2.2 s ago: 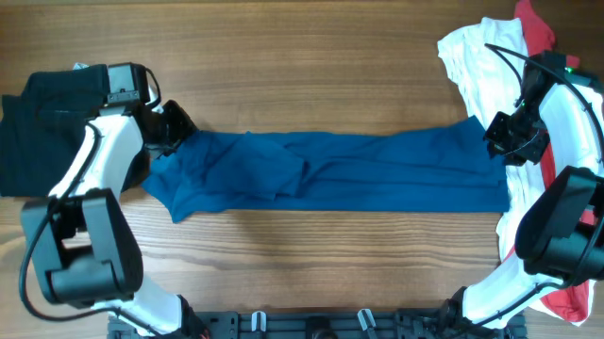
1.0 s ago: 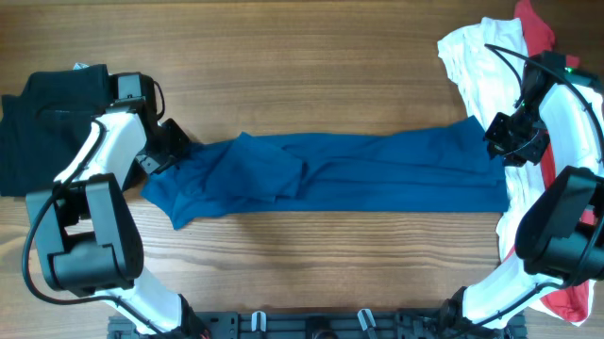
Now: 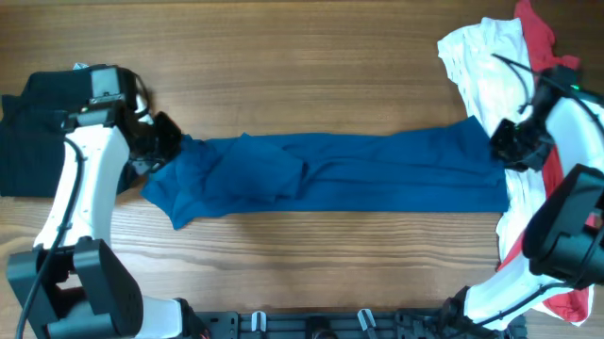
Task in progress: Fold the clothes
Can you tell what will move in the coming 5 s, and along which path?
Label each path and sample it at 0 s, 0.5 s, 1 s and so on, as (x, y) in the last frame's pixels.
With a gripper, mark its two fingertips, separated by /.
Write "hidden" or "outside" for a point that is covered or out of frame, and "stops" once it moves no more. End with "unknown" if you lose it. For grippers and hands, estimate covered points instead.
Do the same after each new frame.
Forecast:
blue shirt: (329, 174) (332, 174) (333, 174) (333, 174) (333, 174) (333, 174) (333, 174) (335, 174) (342, 173) (316, 174) (298, 175)
white garment: (502, 111) (502, 111) (502, 111) (509, 117) (526, 131) stops
red garment: (559, 169) (559, 169) (559, 169) (565, 173) (579, 181) stops
robot's left gripper: (178, 150)/(182, 147) (228, 151)/(233, 149) (231, 152)/(236, 150) (231, 152)/(236, 150) (231, 152)/(236, 150) (230, 152)/(236, 150) (230, 153)/(236, 151) stops
robot's right gripper: (498, 160)/(503, 163) (512, 153)/(512, 153) (506, 156)/(506, 156) (531, 165)/(532, 166) (563, 181)/(566, 186) (501, 150)/(520, 167) (481, 163)/(500, 180) (479, 178)/(479, 178) (504, 163)/(505, 163) (430, 149)/(431, 149) (370, 148)/(372, 148)

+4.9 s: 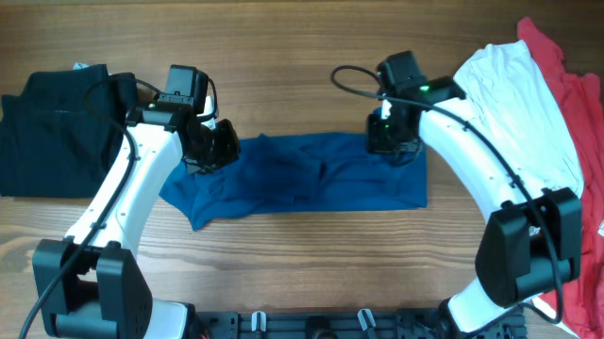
robot's left gripper: (230, 157)/(235, 155) (230, 157)/(235, 155) (230, 157)/(235, 155) (230, 157)/(235, 155) (229, 157)/(235, 155) (228, 158)/(236, 155) (228, 158)/(236, 155) (228, 158)/(236, 155) (223, 159)/(237, 154) (187, 168)/(211, 156) (179, 169)/(203, 160)
robot's right gripper: (377, 147)/(379, 147) (356, 157)/(366, 157) (348, 158)/(366, 157) (351, 137)/(363, 137) (334, 141)/(335, 141) (332, 158)/(336, 157) (344, 184)/(351, 183) (336, 193)/(343, 191) (331, 199)/(341, 196) (350, 160)/(380, 153) (351, 159)/(382, 153)

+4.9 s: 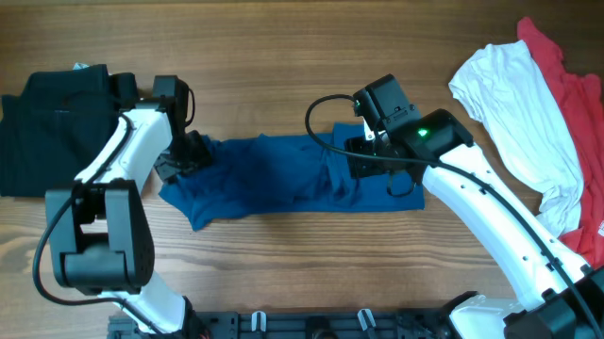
blue shirt: (295, 175) (295, 175) (295, 175) (295, 176) (266, 168) (280, 164) (300, 166) (306, 167) stops
robot's left gripper: (177, 173)/(201, 163) (185, 171)/(209, 165) (187, 172)/(212, 165) (207, 168)/(208, 168) (164, 149)/(165, 149) (221, 135)/(222, 135) (300, 145)/(301, 145) (318, 143)/(322, 143) (325, 146)/(345, 145) (256, 125)/(275, 119) (238, 149)/(258, 142)
robot's right gripper: (351, 159)/(382, 153) (351, 159)/(383, 153) (351, 160)/(383, 154) (352, 160)/(384, 155) (389, 144)/(422, 146) (407, 143)/(440, 147) (408, 147)/(441, 150) (407, 147)/(440, 150) (406, 148)/(440, 151) (376, 148)/(406, 147) (307, 178)/(331, 166)

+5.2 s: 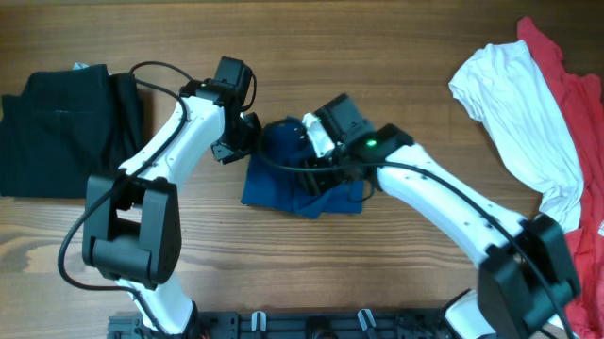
robot's left gripper: (237, 153)/(258, 146) (237, 153)/(259, 146) (236, 153)/(259, 146) (236, 156)/(258, 149) (236, 171)/(252, 165) (230, 131)/(252, 123) (251, 140)/(273, 133) (250, 149)/(270, 144) (246, 156)/(264, 152) stops
robot's right gripper: (297, 181)/(321, 170) (303, 172)/(309, 171) (340, 179)/(340, 179) (372, 184)/(373, 184) (379, 177)/(392, 179) (369, 153)/(382, 154) (363, 146)/(374, 146) (373, 136)/(373, 136) (356, 125)/(382, 124) (343, 133)/(366, 128) (336, 129)/(358, 121)

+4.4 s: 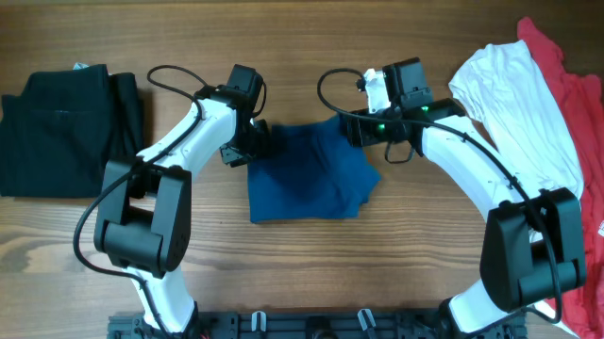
blue shirt: (310, 170) (310, 170) (310, 170) (311, 169) (308, 171) (307, 172) (307, 173) (308, 174) (302, 178) (287, 185) (286, 185)
robot's left gripper: (245, 157)/(263, 151) (245, 157)/(263, 152) (245, 157)/(263, 152) (244, 158)/(263, 153) (240, 160)/(259, 156) (239, 161)/(258, 156) (239, 161)/(258, 156) (239, 160)/(258, 155) (235, 183)/(240, 181) (210, 184)/(230, 176) (216, 176)/(225, 172)
robot's right gripper: (343, 130)/(366, 125) (336, 132)/(358, 124) (348, 122)/(349, 122) (380, 119)/(386, 120) (373, 158)/(388, 158) (342, 135)/(357, 134) (337, 150)/(338, 150) (360, 150)/(362, 150) (367, 147)/(379, 148) (345, 181)/(357, 180) (326, 204)/(335, 203)

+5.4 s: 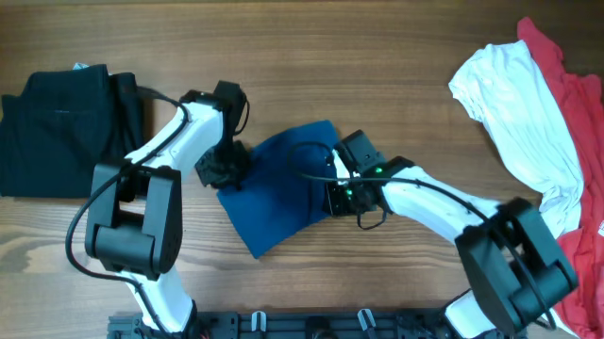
blue shirt: (284, 186) (286, 184) (287, 183) (286, 184) (286, 184) (284, 184) (278, 185) (274, 189) (272, 190) (275, 190) (193, 122)
robot's left gripper: (223, 184)/(231, 181) (230, 208)/(232, 207) (216, 178)/(222, 174) (256, 194)/(262, 192) (250, 207)/(260, 205) (240, 207)/(250, 202) (237, 218)/(245, 212) (216, 190)/(254, 173) (213, 163)/(252, 155) (260, 165)/(264, 164) (186, 98)/(188, 97)
robot's right gripper: (324, 207)/(332, 207) (349, 160)/(357, 160) (333, 168)/(340, 168) (294, 201)/(298, 200) (286, 217)/(291, 217) (288, 221)/(295, 222) (300, 209)/(308, 211) (329, 179)/(341, 179) (336, 182)/(350, 183) (338, 182)/(352, 183) (341, 184)/(355, 185)

